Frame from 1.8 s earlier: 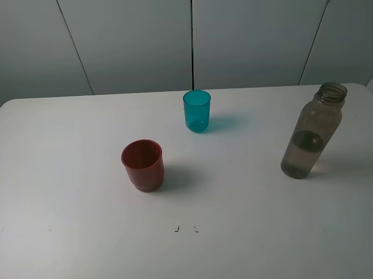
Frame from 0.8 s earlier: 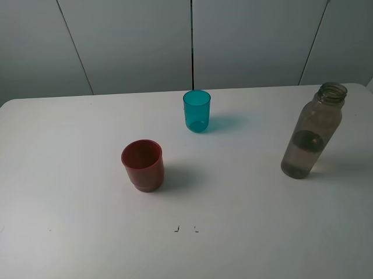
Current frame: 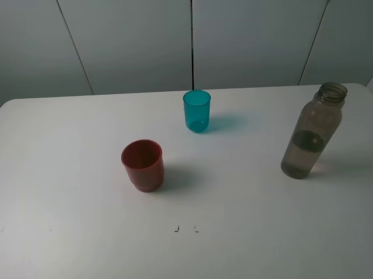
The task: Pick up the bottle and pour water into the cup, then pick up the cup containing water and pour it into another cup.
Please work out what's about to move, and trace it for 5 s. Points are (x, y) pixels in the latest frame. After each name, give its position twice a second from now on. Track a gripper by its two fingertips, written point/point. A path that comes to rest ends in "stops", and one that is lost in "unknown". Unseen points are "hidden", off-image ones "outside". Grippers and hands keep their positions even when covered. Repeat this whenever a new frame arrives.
black robot gripper: outside outside (339, 115)/(342, 112) (310, 163)/(312, 160) (301, 179)/(307, 175) (296, 171)/(312, 164) (291, 163)/(317, 152) (288, 155)/(319, 143) (286, 149)/(318, 138) (283, 146)/(316, 135) (280, 145)/(313, 135)

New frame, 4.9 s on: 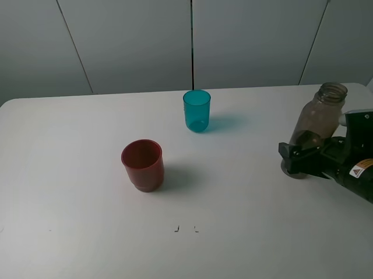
smoky transparent bottle: (313, 132) (313, 132) (313, 132) (313, 131) (312, 130) (312, 130) (309, 117) (296, 92) (278, 68) (259, 57) (245, 55)
black robot gripper: (279, 147)/(312, 136) (281, 140)/(314, 131) (278, 135)/(311, 125) (281, 135)/(310, 125) (284, 134)/(309, 126) (285, 133)/(309, 126) (282, 121)/(306, 114) (272, 99)/(295, 94) (256, 79)/(278, 73) (240, 69)/(261, 61) (230, 67)/(249, 56)

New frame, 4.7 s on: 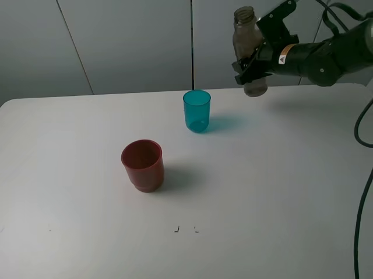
smoky transparent bottle: (250, 53) (242, 56) (234, 59) (232, 64) (231, 66) (231, 65) (230, 62) (230, 58) (229, 56) (229, 53) (228, 51)
black robot gripper: (233, 65)/(253, 56) (228, 69)/(245, 56) (223, 72)/(237, 55) (223, 77)/(236, 59) (222, 79)/(233, 60) (223, 78)/(231, 57) (224, 76)/(229, 55) (225, 73)/(228, 51) (225, 71)/(226, 49) (226, 69)/(225, 47) (226, 67)/(224, 45)

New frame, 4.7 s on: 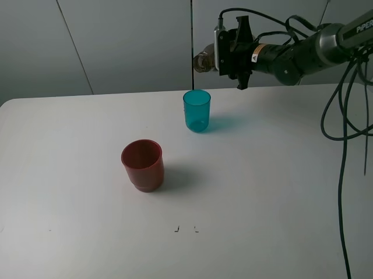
smoky transparent bottle: (228, 52) (228, 51) (228, 50) (228, 49) (228, 49) (228, 47) stops
black robot gripper: (226, 67)/(224, 45) (226, 67)/(224, 45) (227, 66)/(223, 44) (228, 65)/(223, 43) (229, 64)/(222, 43) (229, 63)/(222, 42) stops

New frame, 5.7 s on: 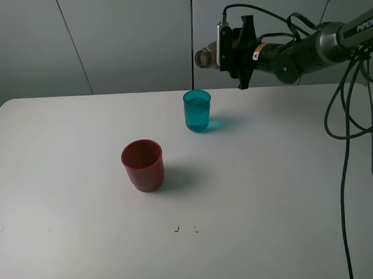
smoky transparent bottle: (231, 53) (235, 59) (254, 63) (271, 72) (273, 76) (272, 78) (272, 80) stops
black robot gripper: (226, 67)/(228, 45) (223, 71)/(239, 55) (237, 72)/(257, 64) (251, 78)/(273, 73) (253, 83)/(275, 77) (252, 85)/(275, 79) (253, 87)/(275, 81) (252, 88)/(277, 81) (252, 91)/(280, 83) (257, 102)/(286, 93) (258, 123)/(290, 112)

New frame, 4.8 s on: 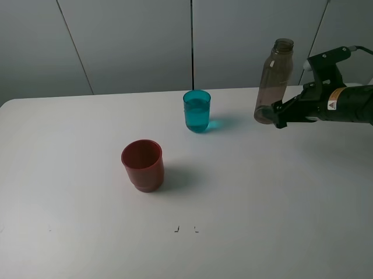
black robot gripper: (262, 112)/(293, 103) (247, 128)/(278, 115) (224, 125)/(252, 111) (199, 124)/(225, 110) (191, 127)/(215, 113) (186, 126)/(211, 112) (183, 122)/(208, 109) (180, 119)/(205, 107) (178, 117)/(202, 105) (179, 115)/(202, 104) (182, 113)/(202, 104)

